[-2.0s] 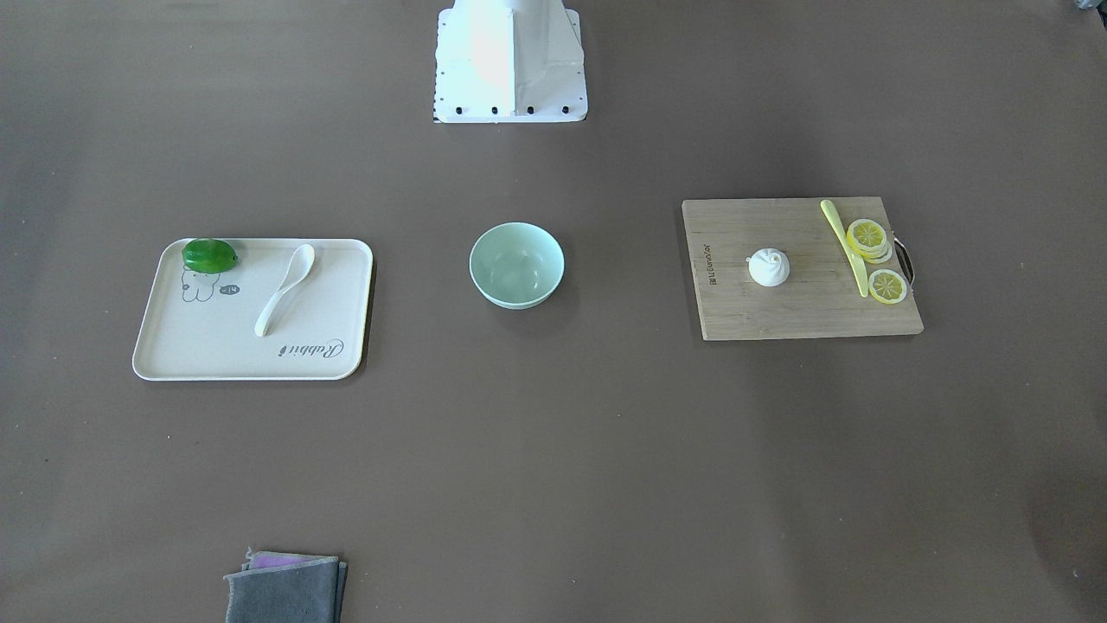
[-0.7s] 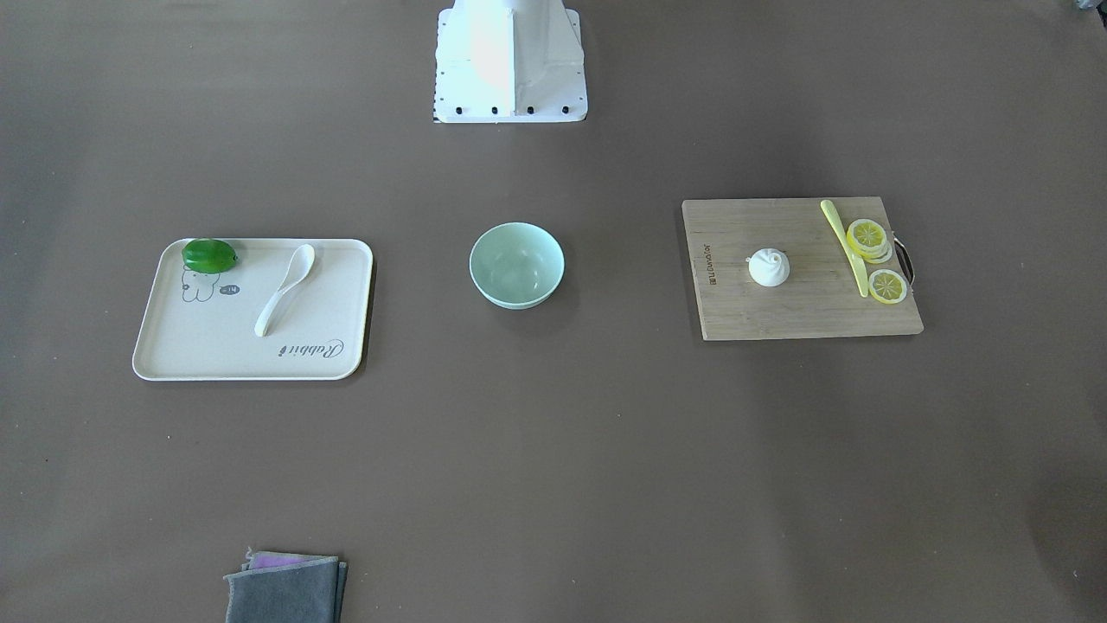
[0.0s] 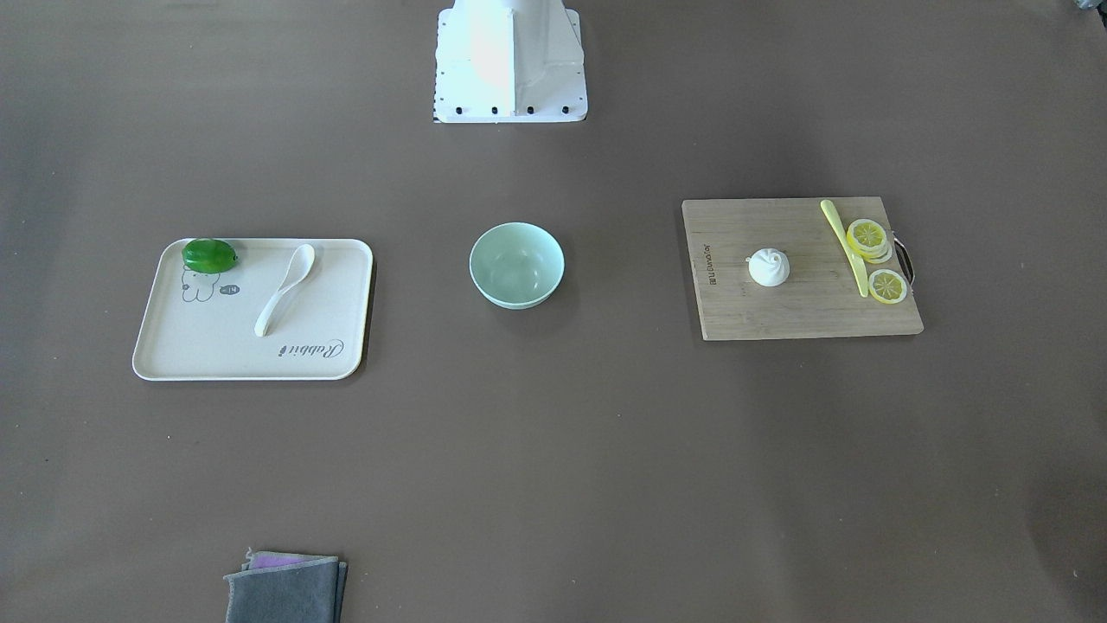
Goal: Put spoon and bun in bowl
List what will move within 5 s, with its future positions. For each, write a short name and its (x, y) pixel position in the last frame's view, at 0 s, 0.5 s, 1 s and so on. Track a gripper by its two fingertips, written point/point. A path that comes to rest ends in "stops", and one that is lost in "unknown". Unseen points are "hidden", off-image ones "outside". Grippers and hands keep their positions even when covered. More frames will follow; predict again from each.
white ceramic spoon: (287, 286) (287, 286) (287, 286) (287, 286) (287, 286) (287, 286) (294, 284) (306, 282) (369, 283) (441, 284) (512, 286)
robot's left gripper: outside outside outside/(1077, 229) (1050, 273)/(988, 261) (1001, 286)/(939, 277) (999, 287)/(938, 278) (1000, 287)/(938, 279) (974, 289)/(914, 282) (883, 288)/(824, 287) (812, 284)/(755, 285) (803, 276)/(747, 277)
robot's right gripper: outside outside (106, 314)/(39, 315) (236, 315)/(177, 304) (278, 308)/(227, 295) (293, 304)/(251, 292) (293, 306)/(269, 299) (304, 303)/(294, 300) (401, 312)/(392, 309) (494, 311)/(485, 307) (496, 286)/(468, 277)

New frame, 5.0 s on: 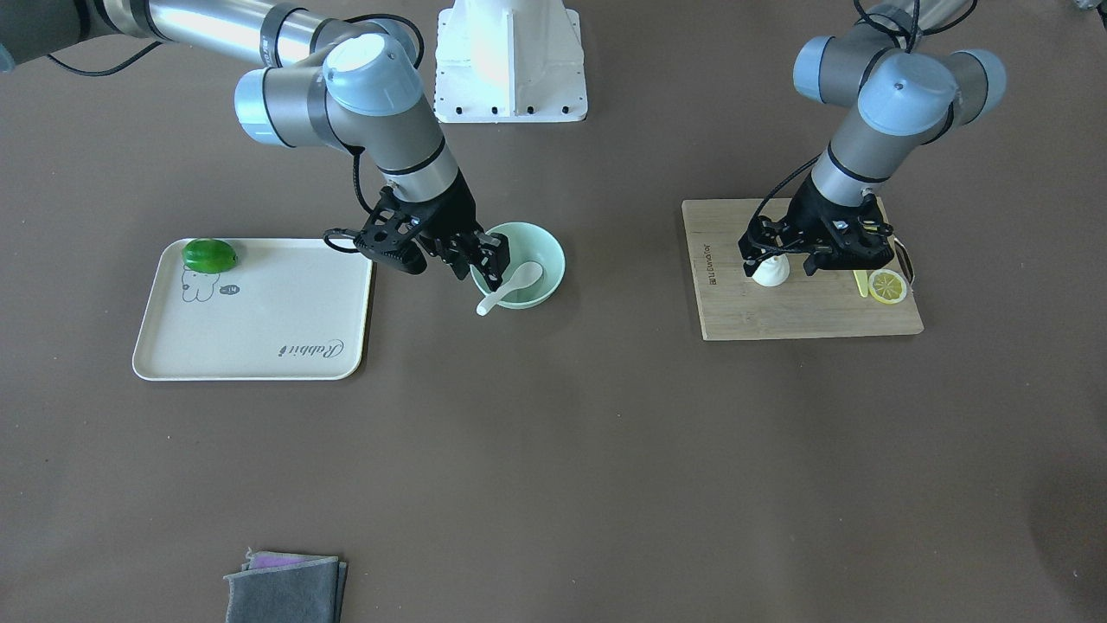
white steamed bun: (768, 267) (768, 267) (758, 267) (717, 267) (643, 267) (570, 267) (540, 269) stops
robot's left gripper: (803, 276)/(747, 277) (799, 268)/(747, 267) (776, 271)/(746, 270) (715, 264)/(700, 262) (577, 241)/(569, 239) (547, 238)/(524, 233) (653, 241)/(593, 225) (815, 249)/(751, 232) (1016, 243)/(945, 221) outside/(1063, 216) outside/(1084, 221)
robot's right gripper: (496, 286)/(468, 277) (467, 270)/(415, 255) (453, 277)/(402, 262) (427, 287)/(375, 272) (316, 313)/(261, 298) (258, 319)/(202, 305) (210, 318)/(154, 304) (107, 315)/(41, 308) outside outside outside

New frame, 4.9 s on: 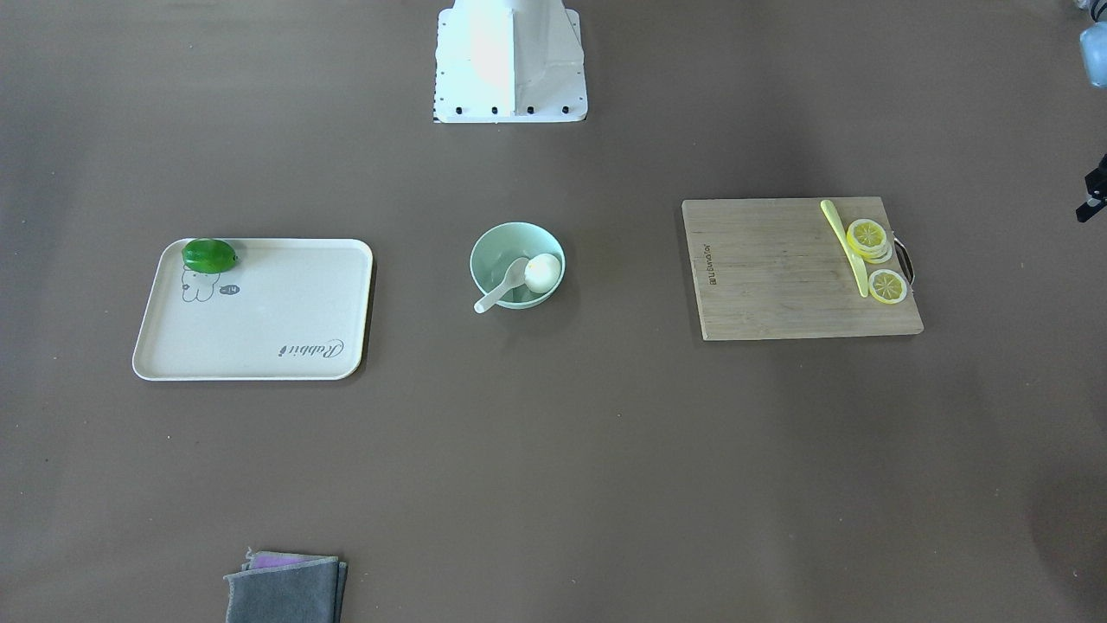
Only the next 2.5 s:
robot's left gripper: outside/(1081, 221) outside/(1093, 220) outside/(1099, 220) outside outside outside

